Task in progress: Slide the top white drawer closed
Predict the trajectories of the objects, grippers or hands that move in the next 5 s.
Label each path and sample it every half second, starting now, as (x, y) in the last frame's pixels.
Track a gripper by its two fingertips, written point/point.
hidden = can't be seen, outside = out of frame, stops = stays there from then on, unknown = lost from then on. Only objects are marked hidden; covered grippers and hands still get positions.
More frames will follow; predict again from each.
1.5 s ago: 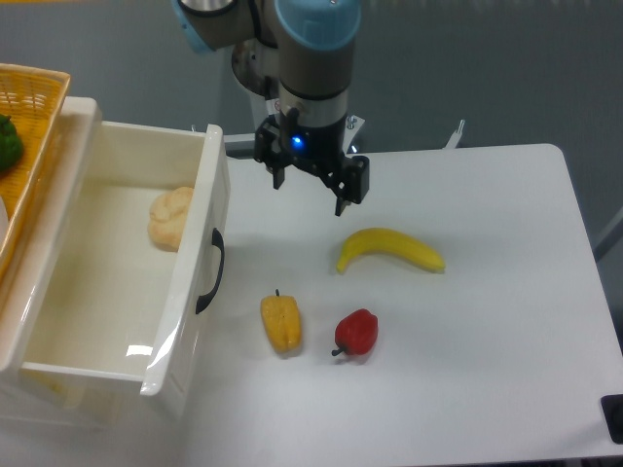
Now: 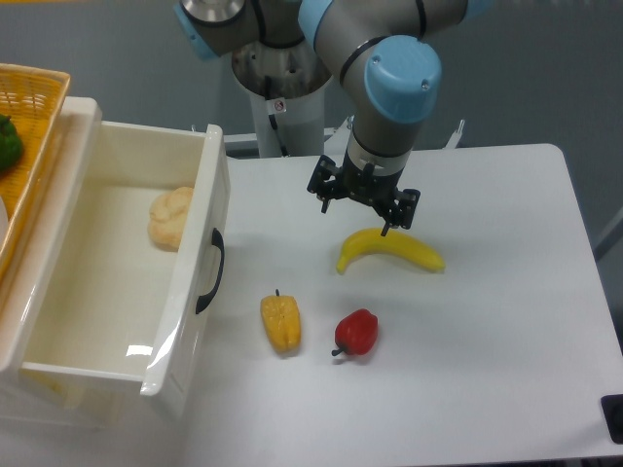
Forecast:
top white drawer: (131, 259) (131, 259) (131, 259) (131, 259) (131, 259) (129, 259) (126, 260) (120, 259) (103, 256) (87, 254) (68, 251)
bread roll: (172, 219) (172, 219) (172, 219) (172, 219) (172, 219) (170, 219) (168, 220) (163, 219) (146, 216) (130, 214) (111, 210)
gripper: (381, 230)/(326, 209) (386, 242)/(331, 226) (358, 272)/(303, 264) (334, 284)/(281, 275) (320, 293)/(267, 282) (301, 297)/(249, 284) (292, 299)/(239, 285) (285, 298)/(233, 284) (272, 298)/(219, 283) (254, 297)/(201, 280) (234, 293)/(181, 275)

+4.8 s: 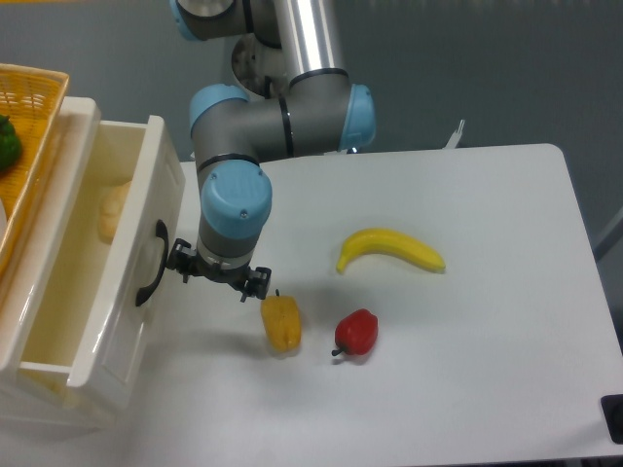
top white drawer: (78, 252) (58, 250) (47, 248) (40, 247) (37, 246) stops
bread roll: (121, 212) (103, 209) hidden hidden hidden hidden hidden hidden hidden hidden hidden
gripper: (242, 295)/(189, 278) (222, 291)/(169, 273) (214, 290)/(161, 271) (206, 289)/(153, 269) (205, 287)/(152, 268) (204, 287)/(151, 268) (201, 286)/(148, 268) (225, 292)/(170, 275) (297, 290)/(243, 271) (360, 282)/(312, 253) (416, 261)/(370, 229)

